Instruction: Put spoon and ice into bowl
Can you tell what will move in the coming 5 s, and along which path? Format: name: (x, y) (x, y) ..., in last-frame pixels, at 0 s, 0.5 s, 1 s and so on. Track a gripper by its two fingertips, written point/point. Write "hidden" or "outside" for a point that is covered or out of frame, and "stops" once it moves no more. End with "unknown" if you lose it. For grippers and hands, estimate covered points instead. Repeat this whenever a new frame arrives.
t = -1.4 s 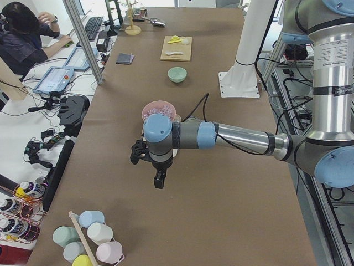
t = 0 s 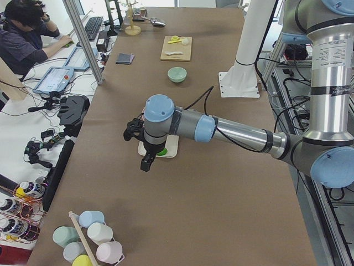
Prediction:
robot's left gripper: (146, 168)/(156, 151) (129, 161)/(143, 146) (126, 155)/(141, 141) (131, 133)/(141, 119) (139, 117)/(147, 104) (146, 109)/(153, 98) (150, 111)/(156, 101) (152, 114)/(157, 106) (153, 115)/(157, 108) stops
robot's right gripper: outside outside outside (173, 4)/outside (170, 17)/(170, 13) (170, 26)/(171, 21) stops

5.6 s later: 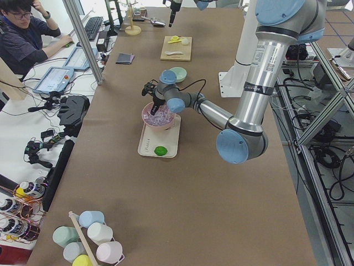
clear ice cube: (153, 114) (153, 112) (154, 103) (162, 91) (171, 78) (174, 77) (176, 77) stops
robot's left gripper: (152, 115)/(156, 109) (153, 112)/(155, 110) (154, 105)/(156, 102) (158, 88)/(159, 84) (169, 77)/(169, 74) (173, 75)/(173, 72) (176, 77)/(177, 74) (177, 77)/(178, 70) (170, 75)/(173, 64) (152, 89)/(157, 78) (130, 129)/(140, 119)
robot's right gripper: (171, 27)/(172, 22) (171, 27)/(172, 22) (171, 27)/(172, 22) (171, 27)/(172, 22) (171, 27)/(172, 22) (171, 28)/(172, 22) (171, 28)/(172, 23) (171, 28)/(172, 23) (171, 31)/(172, 25) (172, 37)/(174, 32) (175, 43)/(176, 38)

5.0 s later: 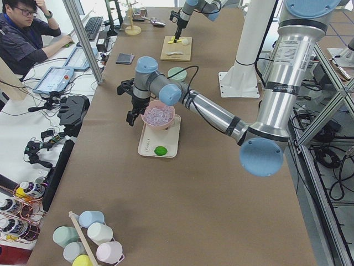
white spoon: (174, 53) (174, 53) (174, 53) (174, 53) (174, 53) (175, 53) (174, 55) (173, 56) (172, 57) (174, 62) (176, 67)
robot's left gripper: (132, 125)/(142, 115) (127, 169)/(140, 155) (132, 184)/(144, 167) stops
robot's right gripper: (175, 43)/(176, 37) (177, 48)/(178, 41) (177, 51)/(177, 44) (176, 54)/(176, 49) (177, 55)/(177, 51) (177, 55)/(178, 52) (177, 54)/(177, 53) (177, 54)/(177, 53) (177, 58)/(176, 57) (179, 63)/(178, 61) (180, 67)/(179, 66)

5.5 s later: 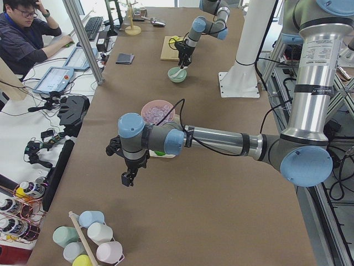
robot's left gripper: (131, 184)/(143, 168) (132, 185)/(144, 169) (141, 195)/(151, 178) (154, 198)/(160, 177) (158, 195)/(163, 174) stops
robot's right gripper: (181, 69)/(179, 67) (180, 69)/(176, 61) (168, 59)/(165, 51) (158, 42)/(156, 35) (160, 21)/(156, 14) (175, 11)/(172, 6) (182, 10)/(179, 6) (183, 8)/(181, 3) stops

